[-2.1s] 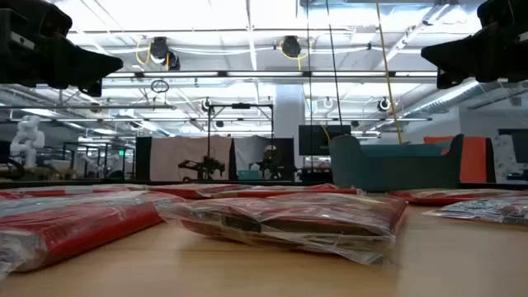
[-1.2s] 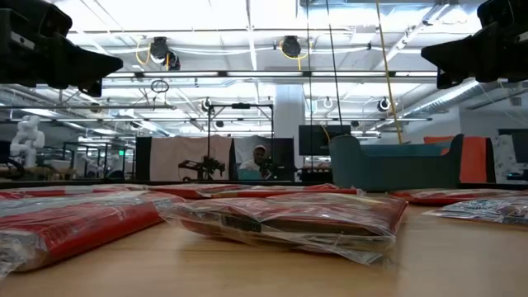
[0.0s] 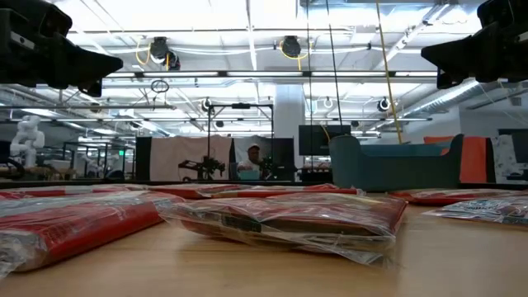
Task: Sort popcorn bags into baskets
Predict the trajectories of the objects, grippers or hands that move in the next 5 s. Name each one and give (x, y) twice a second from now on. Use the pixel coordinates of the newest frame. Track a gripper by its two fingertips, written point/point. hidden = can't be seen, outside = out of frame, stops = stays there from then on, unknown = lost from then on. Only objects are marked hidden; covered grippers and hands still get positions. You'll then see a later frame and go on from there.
robot's left gripper: (122, 66)/(121, 66) (122, 66)/(121, 65) (122, 66)/(121, 65) (122, 64)/(121, 64) (127, 33)/(126, 32) outside outside outside outside (200, 3)/(200, 2) (171, 22)/(171, 20)
robot's right gripper: (425, 65)/(425, 65) (425, 65)/(425, 65) (425, 65)/(425, 65) (425, 65)/(425, 65) (425, 65)/(425, 65) (425, 65)/(425, 65) (425, 64)/(425, 64) (424, 54)/(424, 54) (421, 32)/(421, 32) outside outside

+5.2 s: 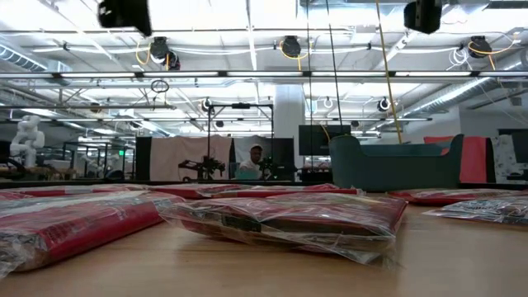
red popcorn bag: (8, 199) (8, 199) (8, 199) (8, 199) (29, 184) (83, 147) (136, 110) (178, 78) (205, 56) (232, 34) (243, 22)
robot's left gripper: (147, 38)/(147, 37) outside outside outside outside (71, 137)/(71, 136) (158, 60)/(158, 60) (193, 22)/(193, 22) outside outside outside
robot's right gripper: outside outside outside outside outside outside outside outside outside/(260, 7) outside/(261, 13) (261, 4)/(261, 5)

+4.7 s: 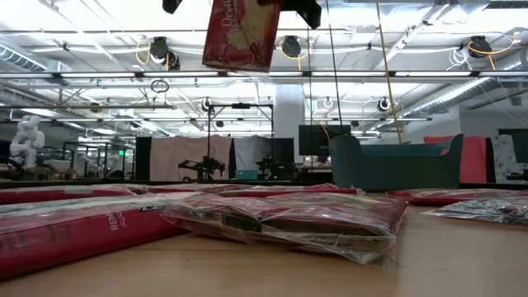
red popcorn bag: (243, 25) (243, 20) (283, 7) (312, 0) (340, 26) (346, 41) (357, 46) (386, 61) (406, 95) (427, 129) (433, 146)
robot's left gripper: outside outside outside outside (209, 42)/(218, 35) (219, 64)/(228, 56) (224, 65)/(232, 57) (232, 57)/(240, 47) stops
robot's right gripper: (258, 2)/(261, 9) (263, 1)/(264, 4) outside outside (353, 19)/(354, 20) (353, 41)/(354, 42) (355, 28)/(355, 28) (404, 54)/(405, 54) (413, 102)/(415, 102) (430, 120)/(431, 120) (434, 133)/(436, 133)

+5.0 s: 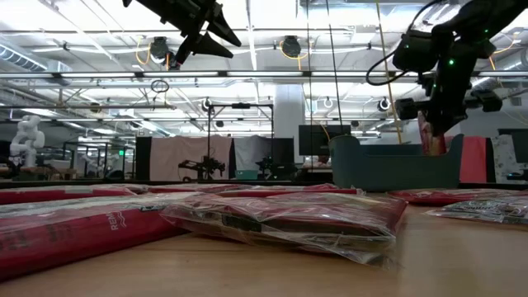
red popcorn bag: (433, 146) (436, 152) (438, 153) (442, 151) stops
robot's left gripper: (233, 56)/(241, 45) (233, 56)/(241, 45) (233, 56)/(240, 46) (232, 58)/(239, 48) (231, 60)/(238, 50) (211, 82)/(219, 74) (178, 104)/(188, 97) (125, 142)/(141, 138) (66, 170)/(95, 170) (71, 197)/(97, 195) (97, 193)/(98, 193)
robot's right gripper: (434, 133)/(436, 133) (439, 141)/(441, 141) (442, 142)/(448, 141) (434, 136)/(452, 134) (433, 112)/(454, 109) (408, 61)/(425, 64) (373, 33)/(385, 47) (344, 21)/(353, 40) (325, 11)/(333, 33) stops

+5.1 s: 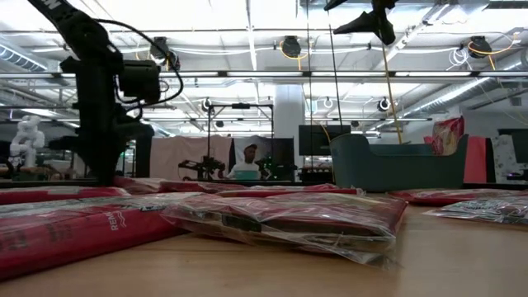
red popcorn bag: (151, 186) (165, 169) (182, 145) (205, 114) (229, 82) (253, 50) (255, 42) (257, 34) (269, 23) (280, 19) (291, 20)
robot's left gripper: (108, 186)/(109, 186) (139, 151)/(139, 150) (166, 119)/(166, 119) (188, 86)/(188, 86) (205, 56)/(205, 56) (220, 29)/(219, 30) (219, 23)/(219, 23) (220, 11)/(220, 11) outside (227, 4)/(227, 4) (223, 17)/(227, 16)
robot's right gripper: (324, 11)/(333, 32) (325, 14)/(334, 34) (323, 17)/(333, 37) outside/(305, 23) outside/(271, 23) outside/(275, 23) (282, 5)/(288, 29) (287, 12)/(292, 41) (284, 8)/(284, 41) (290, 4)/(289, 8) (300, 11)/(300, 13)

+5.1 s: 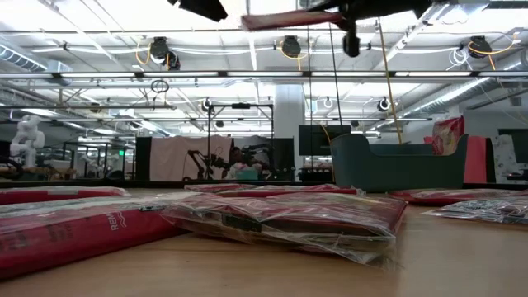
red popcorn bag: (293, 20) (342, 38) (371, 66) (380, 74) (400, 93) (414, 111) (422, 121) (425, 130) (425, 136) (426, 140) (427, 142)
robot's left gripper: (220, 21)/(226, 19) (210, 44)/(219, 41) (209, 50)/(217, 48) (209, 51)/(216, 48) (208, 56)/(216, 53) stops
robot's right gripper: (307, 15)/(308, 16) (350, 26)/(351, 27) (375, 53)/(376, 54) (376, 64)/(377, 64) (398, 83)/(399, 83) (410, 99)/(411, 99) (413, 107)/(414, 107) (416, 116)/(417, 116) (417, 122)/(418, 122) stops

